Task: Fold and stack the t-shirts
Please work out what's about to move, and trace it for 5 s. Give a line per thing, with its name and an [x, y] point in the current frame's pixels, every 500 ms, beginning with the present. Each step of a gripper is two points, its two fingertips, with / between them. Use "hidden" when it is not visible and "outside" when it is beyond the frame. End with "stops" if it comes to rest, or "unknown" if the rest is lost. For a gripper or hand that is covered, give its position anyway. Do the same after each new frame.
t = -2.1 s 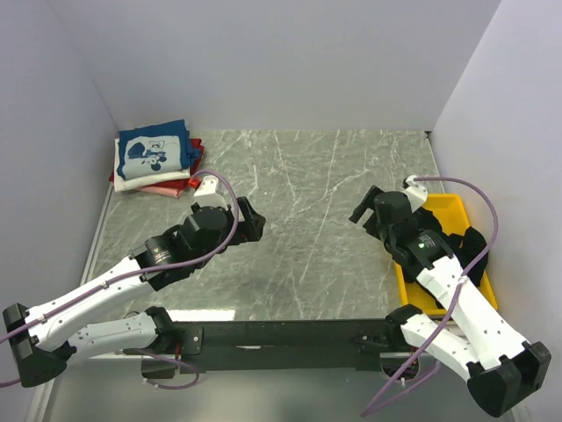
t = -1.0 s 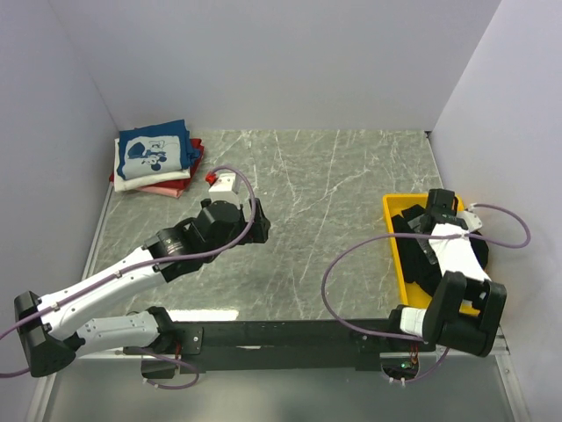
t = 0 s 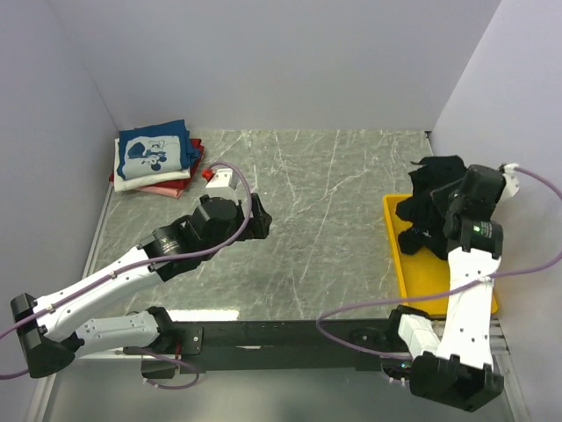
black t-shirt: [432, 207] [377, 185] [315, 211] [303, 235] [303, 234] [302, 231] [297, 226] [283, 218] [266, 210] [255, 218] [255, 218]
robot's left gripper: [239, 217]/[270, 218] [219, 207]/[251, 204] [215, 223]/[246, 218] [241, 253]/[268, 251] [256, 255]/[281, 254] [271, 245]/[271, 245] [257, 218]/[257, 218] [212, 187]/[212, 187] [189, 171]/[193, 169] [169, 216]/[186, 198] [175, 267]/[187, 251]
robot's right gripper: [438, 190]/[438, 190] [378, 149]/[378, 149] [322, 213]/[335, 216] [325, 258]/[337, 261] [311, 263]/[322, 266] [308, 261]/[316, 264] [323, 242]/[323, 242] [355, 206]/[355, 206] [343, 184]/[353, 188] [330, 219]/[342, 223] [317, 228]/[329, 231]

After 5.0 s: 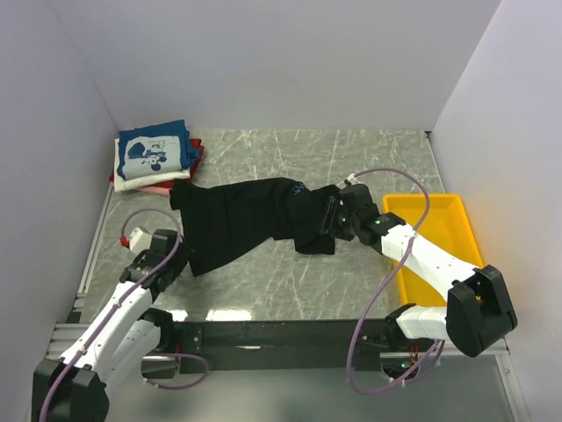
black t-shirt: [255, 218] [255, 218] [255, 217] [255, 213] [257, 212] [266, 210] [278, 205] [271, 178] [267, 172] [266, 182] [267, 189]
robot's left gripper: [175, 267]/[187, 251] [187, 272]/[198, 258] [194, 255]/[194, 255] [185, 240]/[185, 240] [181, 237]/[181, 237] [159, 206]/[159, 206] [122, 169]/[122, 169] [130, 82]/[130, 82] [89, 20]/[89, 20] [137, 169]/[137, 169] [153, 227]/[153, 227]
robot's right gripper: [317, 228]/[329, 231] [317, 228]/[328, 231] [316, 227]/[328, 231] [320, 230]/[331, 236] [321, 232]/[322, 232] [354, 187]/[354, 187] [389, 164]/[389, 164] [395, 82]/[395, 82] [414, 27]/[414, 27] [374, 176]/[374, 176] [365, 217]/[370, 222]

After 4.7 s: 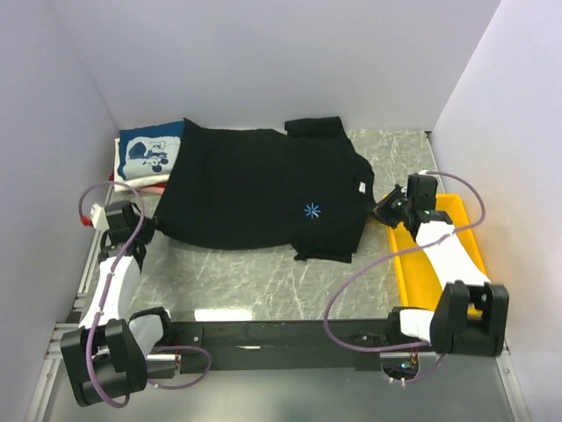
black t-shirt: [267, 188] [267, 190] [268, 192] [268, 192] [268, 192] [268, 198] [268, 202] [271, 208] [272, 202] [271, 199] [269, 204]
robot's left gripper: [152, 221]/[152, 221] [152, 223]/[152, 223] [152, 223]/[152, 223] [152, 222]/[152, 222] [152, 223]/[152, 223] [149, 227]/[149, 227] [141, 241]/[141, 241] [147, 243]/[147, 243] [166, 210]/[166, 210] [151, 214]/[151, 214] [143, 232]/[143, 232]
robot's right gripper: [368, 211]/[368, 211] [358, 219]/[365, 224] [350, 263]/[353, 265] [346, 258]/[348, 260] [346, 261]/[346, 261] [355, 263]/[355, 263] [370, 274]/[370, 274] [370, 277]/[370, 277] [348, 213]/[348, 213] [362, 215]/[362, 215] [378, 248]/[378, 248]

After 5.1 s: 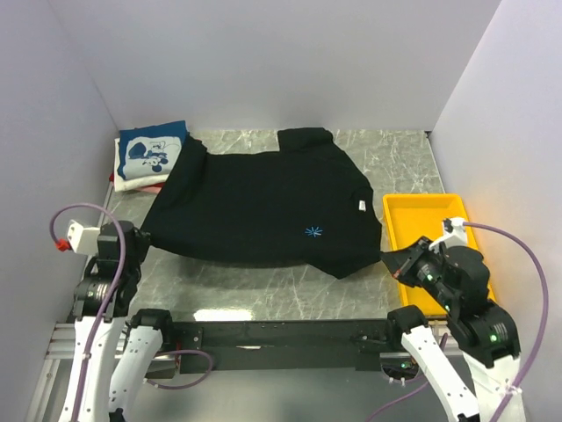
robot's left gripper: [140, 233]/[140, 233] [142, 233]/[142, 233] [164, 225]/[164, 225] [166, 213]/[166, 213] [165, 213]/[166, 213] [162, 212]/[162, 212] [158, 217]/[169, 197] [152, 244]/[162, 220] [162, 258]/[171, 236] [166, 244]/[167, 242] [165, 242]/[165, 242]
robot's right gripper: [382, 253]/[382, 253] [384, 252]/[384, 252] [353, 210]/[353, 210] [349, 185]/[349, 185] [357, 184]/[357, 184] [363, 189]/[363, 189] [356, 184]/[363, 190] [346, 215]/[351, 218] [334, 224]/[340, 228] [329, 225]/[334, 228] [319, 209]/[319, 209]

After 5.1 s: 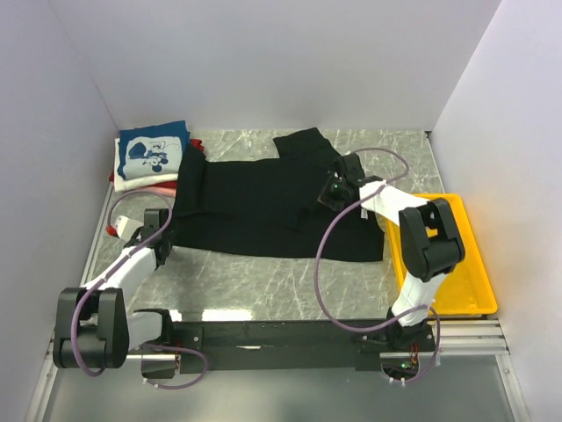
black t-shirt: [275, 205] [275, 205] [275, 205] [275, 205] [275, 205] [275, 205] [274, 204] [273, 204] [271, 212] [269, 226] [268, 235]
robot's left gripper: [164, 242]/[164, 242] [163, 242]/[163, 242] [162, 241]/[162, 241] [161, 241]/[161, 241] [161, 242]/[161, 242] [160, 253]/[166, 239] [160, 246]/[165, 236] [159, 237]/[159, 237] [149, 252]/[149, 252] [142, 262]/[142, 262] [130, 266]/[134, 245]
robot's right gripper: [316, 205]/[316, 205] [310, 203]/[318, 207] [353, 235]/[360, 240] [359, 255]/[368, 263] [365, 252]/[369, 256] [366, 247]/[366, 247] [363, 239]/[363, 239] [366, 237]/[366, 237] [372, 242]/[372, 242] [377, 247]/[377, 247] [372, 241]/[387, 255]

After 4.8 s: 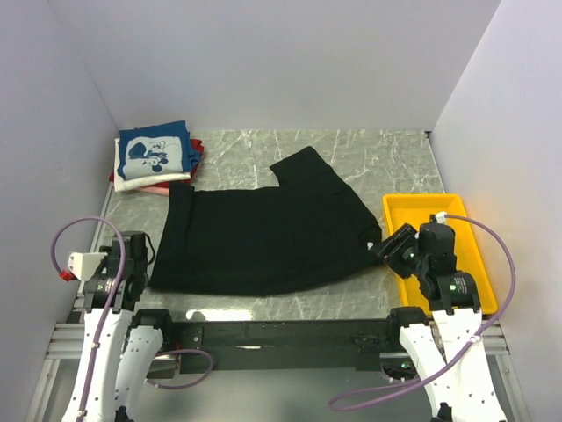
stack of folded t-shirts: [156, 159] [156, 159] [156, 159] [149, 156] [142, 152] stops
robot's left gripper: [134, 270]/[136, 253] [148, 211]/[156, 197] [193, 170]/[203, 162] [179, 171]/[188, 165] [174, 163]/[183, 156] [179, 150]/[191, 142] [179, 156]/[191, 148] [167, 170]/[178, 162] [167, 179]/[177, 171] stops
robot's right gripper: [373, 247]/[383, 257] [358, 215]/[374, 228] [337, 176]/[353, 187] [332, 175]/[346, 185] [330, 171]/[344, 179] [328, 147]/[341, 153] [327, 166]/[337, 171] [322, 172]/[325, 173] [325, 167]/[334, 170] [326, 167]/[334, 169] [324, 172]/[324, 172]

